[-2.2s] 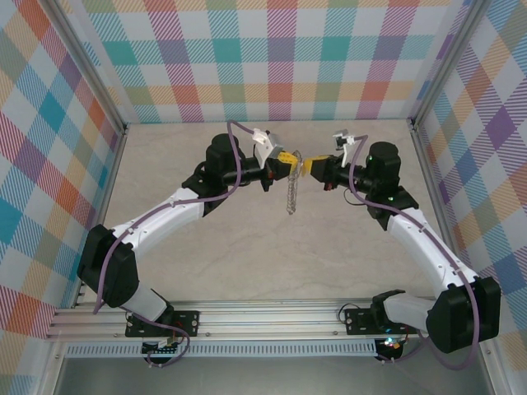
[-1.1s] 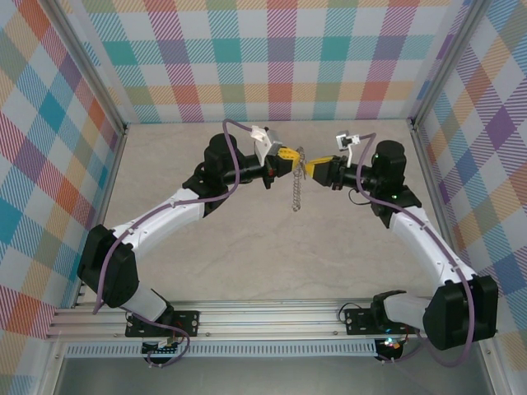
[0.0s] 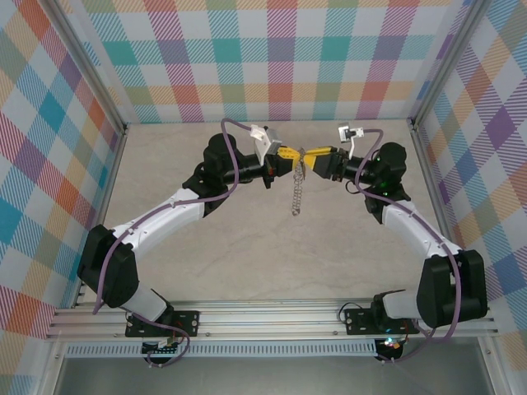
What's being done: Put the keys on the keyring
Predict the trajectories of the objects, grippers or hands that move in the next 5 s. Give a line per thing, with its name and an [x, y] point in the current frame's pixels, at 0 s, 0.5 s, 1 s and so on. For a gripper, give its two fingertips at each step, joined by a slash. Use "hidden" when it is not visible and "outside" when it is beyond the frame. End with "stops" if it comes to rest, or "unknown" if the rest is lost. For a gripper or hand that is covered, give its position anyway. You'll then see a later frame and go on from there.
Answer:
large metal keyring with small rings: [298, 182] [301, 180] [298, 186] [292, 175] [291, 163] [291, 162] [288, 162] [284, 163] [281, 164] stops
key with yellow tag: [303, 169] [301, 168] [301, 173] [304, 165] [301, 157] [297, 153] [295, 153] [292, 154] [287, 154] stops
robot's left gripper: [300, 157]/[300, 157] [300, 157]/[300, 157] [293, 149]/[295, 153] [235, 107]/[258, 116] [223, 91]/[251, 99] [234, 109]/[259, 117] [262, 121]/[273, 127] [270, 132]/[274, 135] [272, 138]/[275, 140] [274, 141]/[275, 142] [277, 143]/[279, 145]
robot's right gripper: [305, 158]/[306, 154] [302, 158]/[302, 158] [301, 159]/[301, 159] [301, 152]/[301, 152] [298, 144]/[298, 144] [296, 140]/[296, 140] [291, 139]/[291, 139] [288, 144]/[288, 144] [285, 143]/[285, 143] stops

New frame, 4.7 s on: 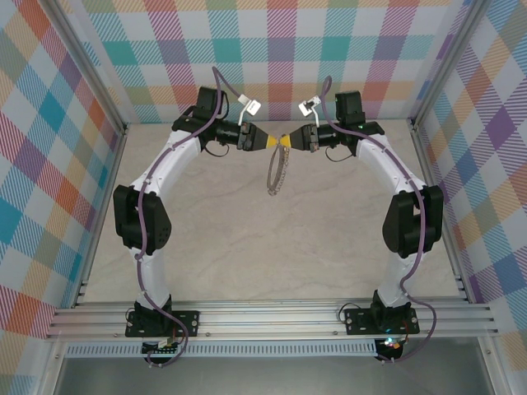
large metal keyring with small rings: [278, 167] [278, 166] [279, 165] [279, 163] [277, 159] [274, 155] [273, 152] [275, 152] [277, 152] stops
key with yellow tag: [287, 154] [286, 154] [285, 154] [285, 153] [284, 148] [283, 144] [283, 140] [285, 138] stops
robot's left gripper: [275, 141]/[276, 143] [278, 144]/[279, 145] [279, 145]/[280, 146] [279, 144]/[279, 144] [282, 141]/[282, 141] [281, 133]/[282, 133] [281, 133]/[281, 133] [280, 127]/[280, 127] stops
robot's right gripper: [282, 142]/[282, 142] [281, 142]/[281, 142] [280, 142]/[280, 142] [281, 142]/[281, 142] [289, 139]/[292, 138] [290, 138]/[293, 138] [283, 140]/[283, 140] [277, 152]/[278, 152] [297, 135]/[300, 135] [292, 121]/[293, 124] [283, 124]/[284, 125]

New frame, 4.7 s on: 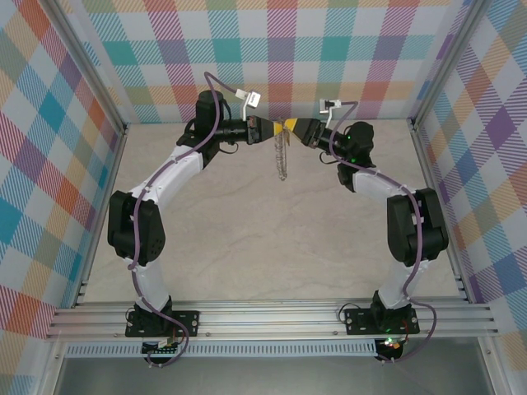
large metal keyring with small rings: [281, 151] [279, 151] [278, 152] [277, 151] [277, 152] [276, 154] [276, 157] [276, 161] [271, 162] [273, 162] [277, 165]
key with yellow tag: [287, 137] [289, 139] [290, 141] [289, 140] [287, 142] [290, 144] [290, 146] stops
robot's left gripper: [282, 128]/[282, 128] [282, 128]/[282, 128] [282, 128]/[282, 128] [282, 128]/[282, 128] [280, 126]/[281, 126] [260, 112]/[266, 115] [268, 127]/[270, 128] [269, 133]/[271, 133] [273, 135]/[275, 135] stops
robot's right gripper: [287, 122]/[287, 124] [283, 124]/[284, 125] [284, 128]/[285, 128] [284, 126]/[284, 127] [284, 125]/[284, 125] [286, 128]/[286, 128] [283, 138]/[283, 138] [280, 139]/[280, 139] stops

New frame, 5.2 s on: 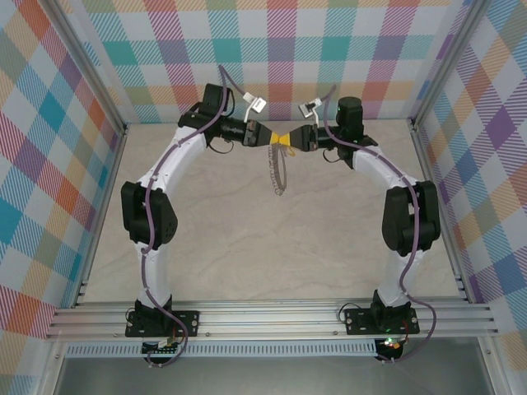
large metal keyring with small rings: [278, 167] [280, 162] [280, 161] [276, 155] [278, 151] [277, 151] [276, 150] [276, 151] [273, 152] stops
key with yellow tag: [289, 151] [287, 145] [284, 145] [282, 137] [284, 137] [282, 135] [280, 135] stops
robot's left gripper: [279, 139]/[279, 139] [279, 133]/[279, 133] [278, 133]/[278, 133] [275, 124]/[275, 124] [275, 121]/[275, 121] [275, 120]/[275, 120] [275, 121]/[276, 121] [276, 120]/[276, 120] stops
robot's right gripper: [281, 140]/[281, 141] [289, 149]/[289, 149] [286, 149]/[286, 149] [293, 146]/[294, 146] [288, 141]/[295, 141] [277, 146]/[286, 144] [277, 136]/[284, 133] [276, 138]/[278, 137] [275, 142]/[275, 141] [267, 144]/[268, 144] [265, 147]/[268, 145]

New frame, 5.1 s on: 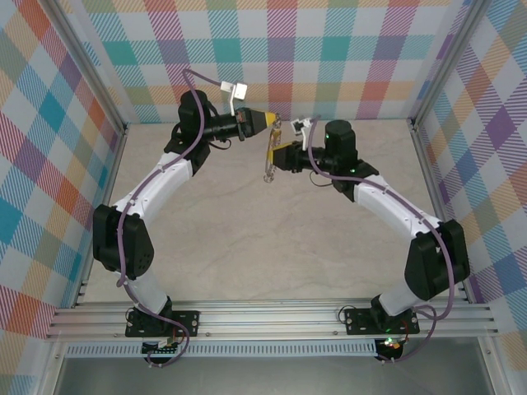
large metal keyring with small rings: [273, 150] [274, 149] [275, 151] [275, 153] [276, 153] [279, 152] [284, 149] [288, 147] [284, 147] [281, 148] [278, 148]
key with yellow tag: [277, 135] [277, 131] [274, 134] [274, 136] [274, 136] [279, 135] [288, 132] [294, 130] [289, 131] [284, 132] [280, 133]
robot's left gripper: [275, 117]/[275, 117] [275, 116]/[275, 116] [275, 118]/[275, 118] [275, 119]/[275, 119] [276, 119]/[276, 119] [277, 120]/[277, 120] [275, 119]/[278, 121] [268, 107]/[274, 111] [270, 118]/[273, 119] stops
robot's right gripper: [268, 153]/[273, 151] [286, 165]/[292, 162] [290, 120]/[295, 119] [284, 119]/[287, 119] [279, 122]/[281, 121] [280, 120]/[281, 120] [282, 122]/[282, 122] [292, 114]/[292, 114] [286, 118]/[286, 118] [284, 119]/[284, 119] [281, 120]/[281, 120]

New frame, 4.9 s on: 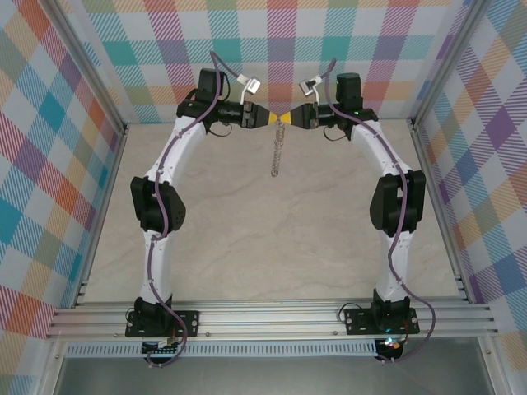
large metal keyring with small rings: [278, 148] [279, 149] [279, 147] [277, 148] [274, 149] [274, 141] [273, 128] [268, 130] [272, 130] [271, 132] [269, 134]
key with yellow tag: [280, 133] [280, 134] [281, 133] [277, 133] [274, 132] [275, 125] [273, 114] [269, 115] [277, 115] stops
robot's left gripper: [273, 117]/[275, 118] [275, 118]/[277, 119] [279, 120]/[280, 121] [280, 121]/[280, 122] [279, 127]/[279, 127] [271, 112]/[271, 112] [268, 102]/[268, 102] stops
robot's right gripper: [281, 120]/[281, 120] [281, 120]/[281, 120] [281, 119]/[281, 119] [282, 121]/[282, 121] [306, 121]/[308, 122] [273, 140]/[276, 141] [280, 134]/[284, 135] [292, 115]/[296, 114] [285, 107]/[287, 108] [279, 107]/[280, 107] [280, 110]/[280, 110]

